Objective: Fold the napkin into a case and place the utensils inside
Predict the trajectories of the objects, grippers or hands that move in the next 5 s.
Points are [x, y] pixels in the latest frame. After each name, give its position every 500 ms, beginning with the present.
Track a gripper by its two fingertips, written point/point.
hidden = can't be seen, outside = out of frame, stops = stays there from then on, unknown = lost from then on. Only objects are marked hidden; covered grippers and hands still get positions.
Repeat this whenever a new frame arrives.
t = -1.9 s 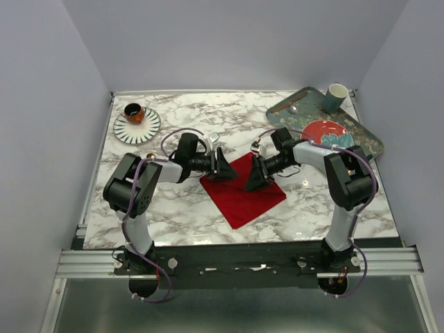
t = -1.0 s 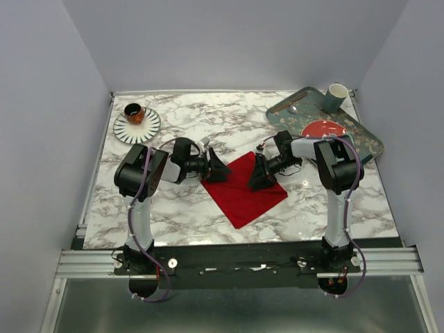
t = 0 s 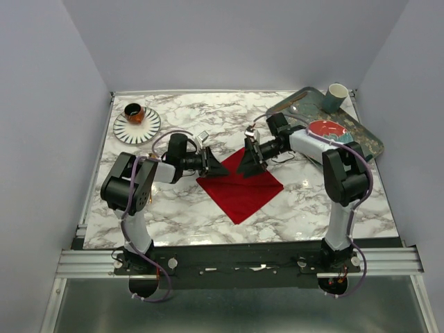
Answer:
red cloth napkin: [240, 185] [240, 185] [244, 185] [245, 185] [245, 185] [244, 185] [244, 185] [244, 185] [245, 186] [239, 194] [238, 196]
robot's left gripper: [228, 172]/[229, 171] [227, 177]/[227, 177] [226, 179]/[226, 179] [223, 177]/[223, 177] [223, 177]/[223, 177] [219, 159]/[225, 159] [196, 157]/[204, 166] [207, 151]/[214, 157] [215, 170]/[217, 172] [206, 192]/[211, 196] [219, 158]/[223, 161]
robot's right gripper: [236, 173]/[242, 178] [233, 183]/[240, 191] [244, 183]/[249, 191] [251, 183]/[256, 191] [258, 183]/[264, 191] [260, 162]/[268, 162] [270, 168]/[280, 164] [266, 165]/[274, 162] [264, 167]/[273, 165] [256, 178]/[262, 177] [252, 163]/[257, 161]

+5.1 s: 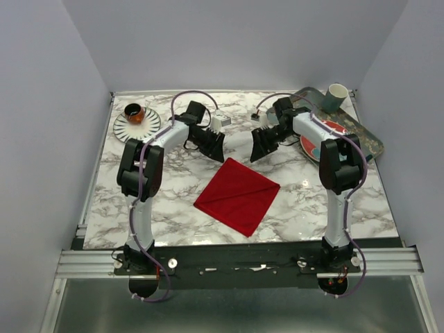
robot's left gripper: [220, 158]/[224, 161] [224, 162]/[228, 163] [229, 163]/[229, 164] [229, 162]/[230, 162] [227, 160]/[232, 164] [226, 159]/[232, 164] [229, 156]/[232, 160] [230, 161]/[231, 162] [230, 164]/[230, 164] [232, 164]/[232, 164] [227, 161]/[227, 161]
robot's right gripper: [250, 161]/[256, 158] [247, 164]/[252, 163] [240, 163]/[247, 162] [236, 165]/[240, 165] [236, 168]/[237, 167] [235, 167]/[236, 167] [235, 166]/[236, 166] [234, 165]/[235, 164] [243, 163]/[249, 159] [250, 172]/[256, 167] [259, 179]/[263, 177]

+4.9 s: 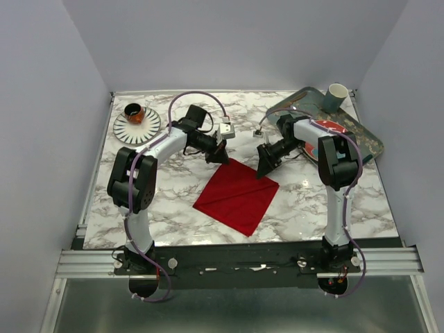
red cloth napkin: [237, 196] [234, 194] [232, 193] [231, 190] [233, 171] [236, 128] [234, 117] [227, 155] [225, 169] stops
robot's left gripper: [229, 162]/[229, 162] [226, 160]/[226, 160] [223, 157]/[223, 157] [222, 156]/[222, 156] [219, 151]/[219, 151] [219, 113]/[219, 113] [213, 151]/[213, 151] [207, 187]/[207, 187] [204, 191]/[198, 202] [192, 152]/[196, 159] [190, 160]/[196, 160]
robot's right gripper: [256, 178]/[260, 175] [264, 179]/[268, 179] [265, 182]/[267, 183] [266, 181]/[266, 181] [270, 167]/[270, 167] [273, 121]/[273, 121] [265, 151]/[265, 151] [258, 180]/[258, 180] [261, 194]/[259, 180] [259, 162]/[262, 150] [258, 177]/[263, 171]

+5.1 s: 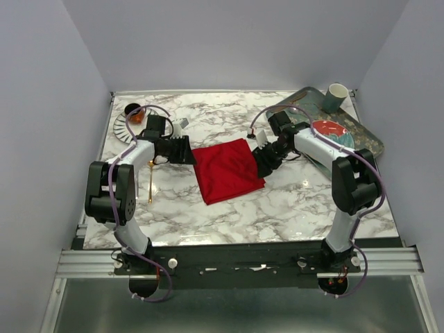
red cloth napkin: [228, 171] [227, 171] [227, 171] [227, 171] [228, 174] [229, 174] [229, 175] [229, 177] stops
robot's left gripper: [191, 162]/[197, 162] [191, 171]/[195, 172] [190, 158]/[195, 157] [190, 163]/[195, 163] [191, 166]/[196, 165] [212, 183]/[213, 183] [211, 199]/[211, 199] [209, 205]/[211, 205] [215, 164]/[216, 164] [209, 171]/[211, 170] [204, 168]/[206, 168]
robot's right gripper: [258, 178]/[263, 173] [260, 176]/[265, 173] [257, 177]/[264, 177] [259, 180]/[259, 180] [260, 187]/[260, 187] [261, 185]/[268, 184] [249, 190]/[254, 191] [251, 195]/[256, 196] [251, 185]/[256, 183] [251, 193]/[256, 192] [254, 181]/[261, 179]

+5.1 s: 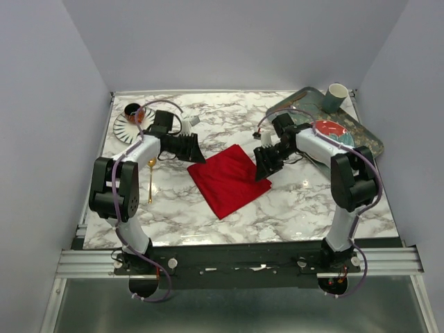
robot's left gripper: [203, 161]/[206, 162] [204, 169]/[204, 170] [202, 201]/[202, 201] [208, 186]/[210, 189] [205, 196]/[206, 197] [214, 204]/[214, 204] [215, 203]/[216, 204] [215, 187]/[217, 191] [235, 191]/[238, 197] [244, 199]/[248, 205] [246, 199]/[250, 204]
robot's right gripper: [255, 181]/[262, 178] [260, 193]/[267, 191] [255, 180]/[262, 177] [261, 172]/[271, 170] [256, 174]/[263, 177] [256, 168]/[260, 170] [256, 171]/[262, 174] [259, 166]/[260, 166] [262, 171]/[266, 172] [260, 170]/[262, 172] [259, 172]/[260, 173]

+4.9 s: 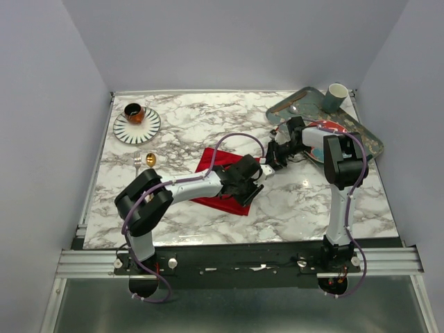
robot's left gripper: [246, 199]/[250, 204] [248, 197]/[252, 202] [249, 198]/[251, 201] [250, 201]/[250, 201] [249, 204]/[249, 204] [247, 201]/[249, 204] [233, 175]/[237, 179] [224, 171]/[229, 174] [209, 165]/[214, 167] [204, 172]/[206, 173] [204, 184]/[204, 184]
robot's right gripper: [259, 172]/[260, 172] [260, 173]/[260, 173] [260, 173]/[260, 173] [260, 173]/[260, 173] [260, 173]/[260, 173] [259, 172]/[260, 173] [259, 171]/[266, 174] [258, 163]/[263, 166] [258, 163]/[259, 164] [253, 164]/[253, 164] [247, 166]/[247, 166]

